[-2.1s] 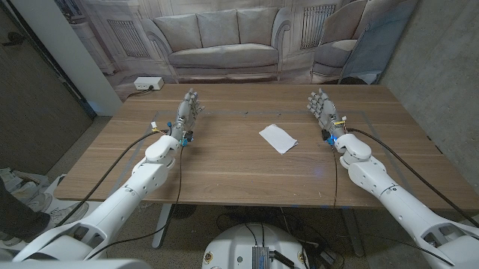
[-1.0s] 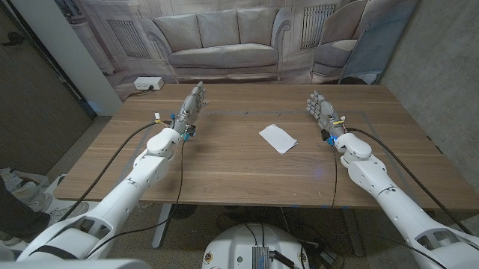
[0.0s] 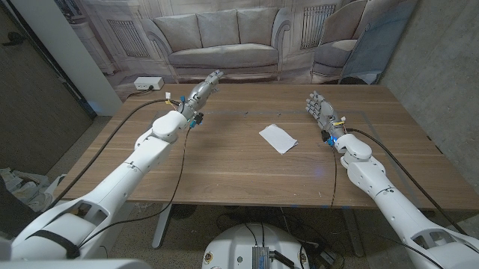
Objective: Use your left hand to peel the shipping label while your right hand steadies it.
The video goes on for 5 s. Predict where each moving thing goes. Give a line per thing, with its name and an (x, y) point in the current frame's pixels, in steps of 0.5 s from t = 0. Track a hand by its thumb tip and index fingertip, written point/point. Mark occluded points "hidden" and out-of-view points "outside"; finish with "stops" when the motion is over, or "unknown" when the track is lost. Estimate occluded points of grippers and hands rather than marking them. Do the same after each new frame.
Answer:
left robot hand: (219, 90)/(222, 73) (224, 83)/(233, 72) (234, 78)/(241, 72) (246, 76)/(248, 69) (258, 78)/(254, 65) (264, 84)/(260, 69) (269, 90)/(267, 74) (272, 97)/(272, 80) (271, 105)/(274, 85) (269, 111)/(276, 90) (269, 114)/(278, 95)

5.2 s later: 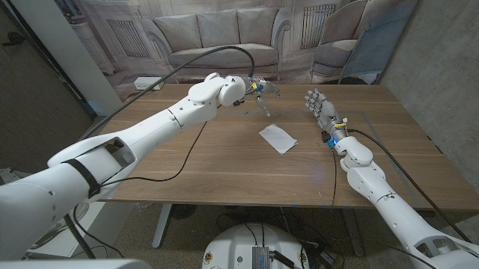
left robot hand: (269, 116)/(278, 97) (270, 119)/(280, 103) (271, 123)/(280, 108) (272, 126)/(279, 114) (271, 128)/(278, 117) (271, 130)/(277, 119) (271, 132)/(276, 121) (271, 133)/(275, 124) (272, 133)/(274, 126) (272, 132)/(274, 126) (273, 130)/(275, 124)

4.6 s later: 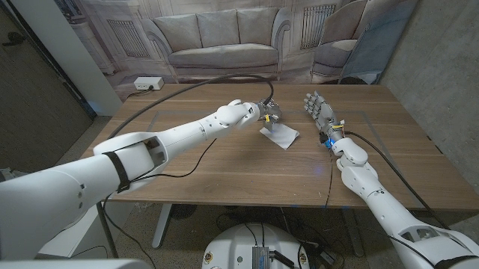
white shipping label: (279, 135) (281, 134) (283, 128) (285, 122) (285, 117) (283, 112) (282, 108) (284, 107) (286, 107) (289, 106) (291, 107)
left robot hand: (272, 132)/(274, 126) (274, 129)/(275, 124) (274, 123)/(276, 118) (275, 117)/(277, 112) (273, 112)/(275, 108) (271, 109)/(271, 105) (269, 106)/(268, 102) (272, 106)/(271, 102) (274, 105)/(273, 102) (277, 104)/(275, 101) (279, 105)/(278, 101)
right robot hand: (306, 111)/(316, 91) (307, 111)/(316, 91) (307, 110)/(315, 91) (306, 109)/(315, 90) (307, 109)/(314, 90) (310, 108)/(314, 92) (311, 107)/(313, 93) (312, 106)/(312, 94) (313, 105)/(311, 94) (312, 102)/(310, 95) (312, 101)/(309, 95)

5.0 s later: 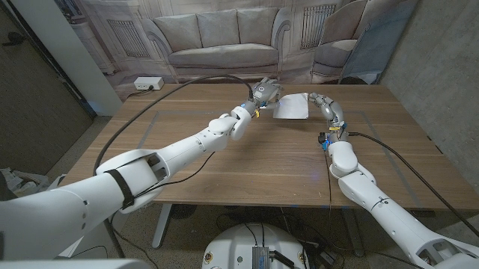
left robot hand: (279, 105)/(278, 101) (280, 105)/(278, 101) (280, 105)/(279, 101) (281, 105)/(279, 101) (281, 104)/(280, 101) (281, 104)/(279, 101) (282, 104)/(281, 100) (284, 105)/(281, 101) (284, 105)/(284, 99) (288, 102)/(289, 86) (290, 98)/(294, 81)

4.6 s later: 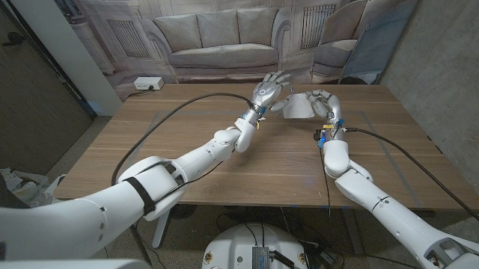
white shipping label: (298, 107) (296, 107) (293, 107) (292, 107) (291, 107) (290, 107) (290, 106) (290, 105) (295, 105) (301, 100) (302, 96)
left robot hand: (288, 101)/(290, 83) (291, 98)/(295, 81) (293, 95)/(299, 78) (297, 98)/(303, 83) (298, 99)/(305, 86) (298, 99)/(304, 86) (298, 98)/(304, 86) (298, 97)/(302, 87) (298, 97)/(303, 87) (297, 97)/(302, 89) (296, 96)/(299, 90)

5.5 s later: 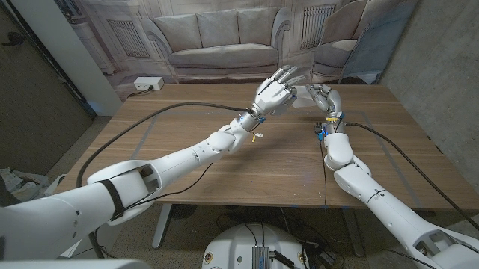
white shipping label: (301, 96) (299, 96) (298, 95) (296, 95) (293, 96) (290, 97) stops
left robot hand: (294, 97)/(296, 90) (290, 99)/(295, 88) (287, 101)/(293, 85) (283, 102)/(292, 83) (279, 104)/(289, 85) (275, 106)/(287, 87) (272, 107)/(284, 89) (270, 108)/(282, 89) (268, 109)/(277, 91) (266, 110)/(273, 92) (266, 113)/(274, 97)

